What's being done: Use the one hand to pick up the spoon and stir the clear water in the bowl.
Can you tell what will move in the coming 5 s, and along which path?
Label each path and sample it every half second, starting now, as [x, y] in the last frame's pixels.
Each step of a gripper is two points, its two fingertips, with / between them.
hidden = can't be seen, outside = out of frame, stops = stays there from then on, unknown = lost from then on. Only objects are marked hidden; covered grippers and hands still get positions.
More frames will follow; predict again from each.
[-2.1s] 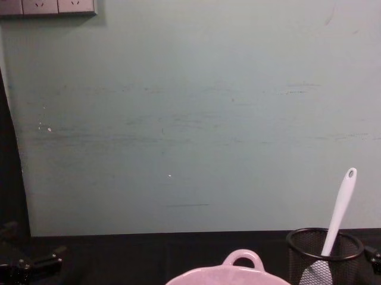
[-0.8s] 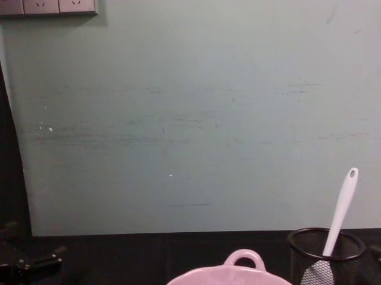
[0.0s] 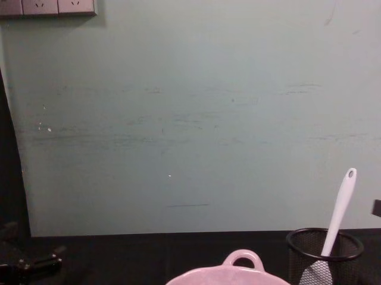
white silicone spatula: [330, 237] [330, 237] [330, 237] [329, 236] [327, 226] [325, 185] [323, 156] [323, 145] [314, 144] [231, 167] [210, 226]
robot's right gripper: [380, 208]/outside [349, 178]/[377, 204] [341, 174]/[357, 198] [345, 180]/[351, 189] [343, 169]/[346, 173] [333, 121]/[337, 122] [326, 72]/[330, 73] [326, 73]/[330, 73] [326, 74]/[330, 74] [232, 93]/[236, 93] [208, 162]/[213, 161]

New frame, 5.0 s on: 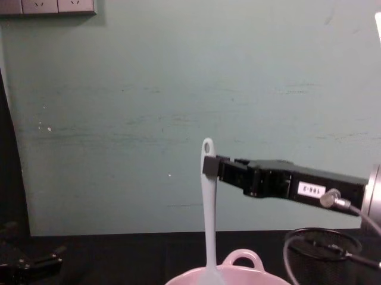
white silicone spatula: [210, 226] [196, 240] [242, 231] [236, 233] [201, 240] [212, 234] [243, 230] [234, 232] [207, 233] [228, 227] [246, 231]
robot's right gripper: [208, 162]/[213, 161] [193, 179]/[198, 178] [242, 170]/[246, 170] [240, 169]/[244, 168] [192, 179]/[197, 178] [205, 173]/[210, 172] [251, 169]/[256, 168] [213, 175]/[218, 174] [181, 171]/[186, 170] [237, 163]/[242, 163] [247, 170]/[252, 170]

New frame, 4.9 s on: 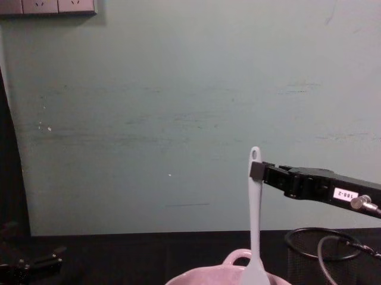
white silicone spatula: [255, 229] [208, 239] [232, 235] [256, 230] [232, 233] [208, 236] [207, 237] [238, 237] [220, 242] [193, 241] [219, 234]
robot's right gripper: [256, 168]/[260, 168] [208, 176]/[213, 175] [199, 178]/[204, 178] [256, 171]/[260, 171] [237, 174]/[241, 173] [194, 180]/[199, 179] [205, 178]/[210, 178] [257, 175]/[262, 175] [223, 180]/[228, 179] [185, 180]/[190, 180] [209, 174]/[214, 174]

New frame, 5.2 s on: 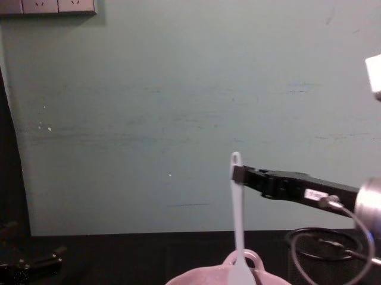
white silicone spatula: [239, 230] [242, 236] [194, 239] [194, 237] [239, 232] [207, 243] [189, 229] [219, 171] [252, 154] [277, 174] [302, 194]
robot's right gripper: [236, 172]/[240, 171] [241, 173]/[245, 173] [187, 178]/[191, 178] [182, 178]/[187, 177] [240, 172]/[244, 172] [207, 185]/[211, 184] [174, 172]/[179, 171] [208, 91]/[213, 91] [263, 59]/[268, 59] [299, 85]/[304, 84] [307, 122]/[312, 121]

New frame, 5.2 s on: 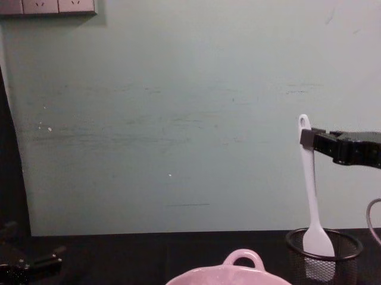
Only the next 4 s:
white silicone spatula: [313, 202] [322, 218] [332, 227] [340, 235] [341, 237] stops
robot's right gripper: [305, 135]/[310, 134] [327, 156]/[331, 157] [344, 168]/[348, 170] [355, 171]/[366, 180] [359, 170]/[380, 188] outside outside [380, 253]/outside [378, 262]/outside

